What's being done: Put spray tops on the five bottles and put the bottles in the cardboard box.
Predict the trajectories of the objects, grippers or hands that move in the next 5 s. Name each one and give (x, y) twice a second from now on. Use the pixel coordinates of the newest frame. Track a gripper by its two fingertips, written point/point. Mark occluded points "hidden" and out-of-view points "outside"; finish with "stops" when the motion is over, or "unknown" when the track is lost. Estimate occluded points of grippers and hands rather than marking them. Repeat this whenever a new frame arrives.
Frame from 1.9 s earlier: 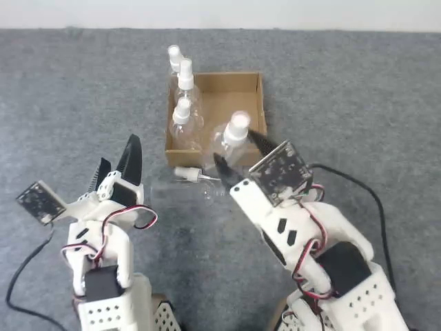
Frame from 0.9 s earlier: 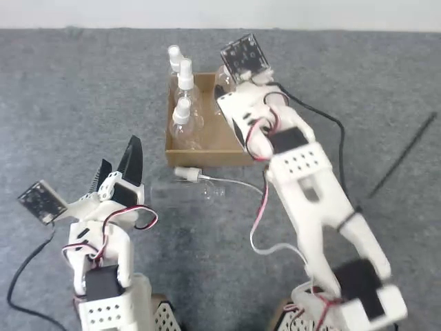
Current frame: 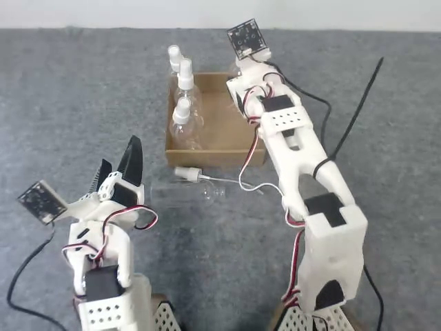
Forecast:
left gripper: (134, 136)/(103, 159) (134, 136)/(103, 159) (134, 136)/(103, 159) (134, 136)/(103, 159) (131, 136)/(100, 160) (124, 134)/(94, 158) (120, 132)/(90, 157) (111, 133)/(82, 160) (97, 135)/(70, 164) (92, 137)/(65, 165) (92, 137)/(65, 165)
right gripper: (229, 78)/(259, 71) (231, 79)/(261, 72) (233, 81)/(263, 73) (238, 83)/(269, 76) (241, 87)/(273, 80) (231, 108)/(265, 98) (205, 153)/(242, 144) (182, 190)/(221, 186) (173, 203)/(215, 201) (181, 214)/(224, 213) (194, 228)/(237, 231)

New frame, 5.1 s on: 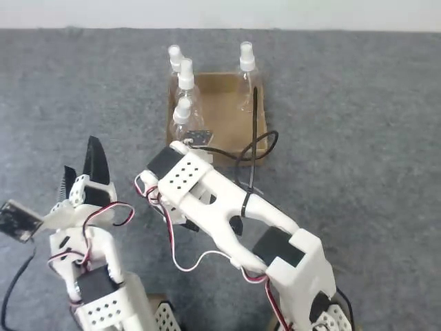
clear plastic bottle: hidden (186, 193) (186, 193) (186, 193) (186, 193) (186, 193) (186, 193) (188, 193) (195, 193) stops
right gripper: (197, 231)/(240, 234) (200, 223)/(242, 216) (181, 201)/(222, 203) (182, 204)/(222, 205) (193, 216)/(232, 214) (192, 193)/(231, 197) (191, 186)/(229, 191) (191, 188)/(230, 191) (200, 205)/(240, 199) (205, 199)/(247, 197) (194, 191)/(235, 189)

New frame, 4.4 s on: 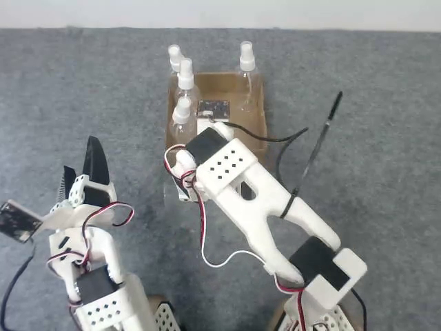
clear plastic bottle: (198, 193) (198, 193) (198, 194) (213, 229) (225, 233) (231, 240) (235, 244) (235, 245) (235, 245) (232, 241) (236, 232)
right gripper: (207, 201)/(249, 199) (197, 192)/(237, 191) (194, 187)/(233, 186) (202, 201)/(240, 200) (210, 212)/(247, 210) (219, 222)/(257, 218) (223, 230)/(263, 223) (223, 243)/(261, 230) (219, 248)/(250, 236) (215, 241)/(244, 226) (216, 238)/(246, 220)

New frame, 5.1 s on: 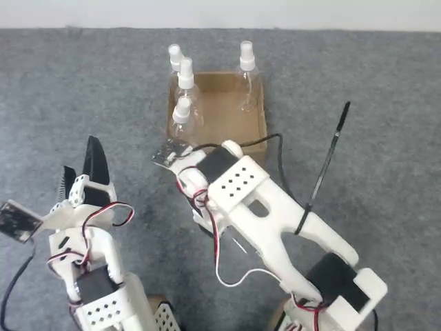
clear plastic bottle: (236, 230) (240, 224) (240, 219) (240, 217) (240, 214) hidden (246, 185) (261, 172) stops
left gripper: (92, 137)/(65, 165) (92, 137)/(65, 165) (92, 137)/(65, 165) (92, 137)/(65, 165) (92, 137)/(65, 165) (97, 136)/(70, 164) (129, 139)/(100, 163) (169, 161)/(140, 177) (167, 178)/(154, 184) (173, 181)/(160, 186) (172, 179)/(159, 184)
right gripper: (216, 238)/(246, 219) (220, 230)/(250, 210) (222, 226)/(251, 207) (222, 224)/(251, 205) (224, 221)/(250, 202) (227, 218)/(253, 199) (238, 201)/(263, 179) (249, 188)/(276, 167) stops

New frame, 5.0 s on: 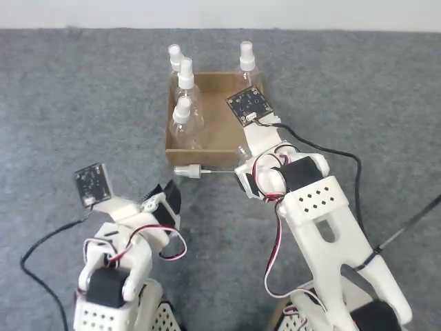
clear plastic bottle: (261, 172) (261, 172) (261, 172) (261, 173) (261, 174) (261, 174) (261, 174) (261, 174) (261, 174) (259, 176) (252, 182)
white spray top with tube: (207, 172) (207, 172) (207, 172) (203, 177) (195, 186) (192, 201) (188, 216) (181, 210) (174, 204) (165, 199) (152, 193)
left gripper: (172, 179)/(159, 184) (198, 178)/(181, 179) (207, 177)/(188, 176) (200, 180)/(183, 178) (189, 186)/(176, 181) (184, 189)/(173, 188) (178, 192)/(170, 194) (170, 182)/(161, 187) (161, 173)/(152, 179) (148, 164)/(139, 171) (128, 156)/(119, 162)
right gripper: (249, 188)/(276, 167) (249, 188)/(276, 167) (249, 188)/(276, 167) (249, 188)/(276, 167) (249, 189)/(276, 168) (249, 189)/(276, 168) (249, 189)/(276, 168) (249, 189)/(276, 168) (249, 189)/(276, 168) (246, 190)/(272, 169) (237, 194)/(264, 172)

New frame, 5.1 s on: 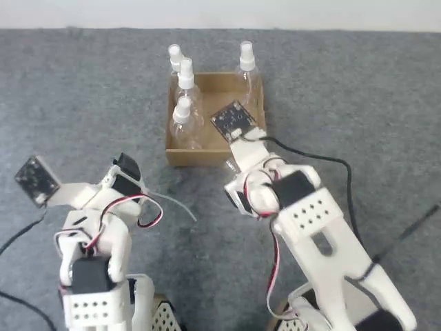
clear plastic bottle: (251, 183) (247, 183) (243, 187) (237, 190) (230, 195) (229, 196) (229, 196) (229, 196) (226, 199) (217, 207) (214, 204)
white spray top with tube: (150, 192) (133, 185) (119, 167) (128, 165) (136, 165) (137, 164) (132, 165) (140, 169) (160, 176) (174, 182) (181, 186)
left gripper: (124, 154)/(115, 161) (103, 151)/(95, 159) (86, 135)/(78, 143) (92, 131)/(84, 138) (101, 129)/(92, 136) (102, 129)/(93, 137) (95, 129)/(86, 137) (106, 132)/(97, 139) (130, 136)/(121, 142) (149, 138)/(140, 143) (163, 143)/(154, 148)
right gripper: (235, 195)/(263, 173) (228, 185)/(257, 165) (223, 188)/(251, 167) (216, 192)/(244, 167) (209, 198)/(236, 171) (207, 199)/(232, 171) (207, 197)/(232, 170) (207, 197)/(232, 170) (204, 201)/(228, 173) (194, 211)/(215, 181) (191, 209)/(211, 179)

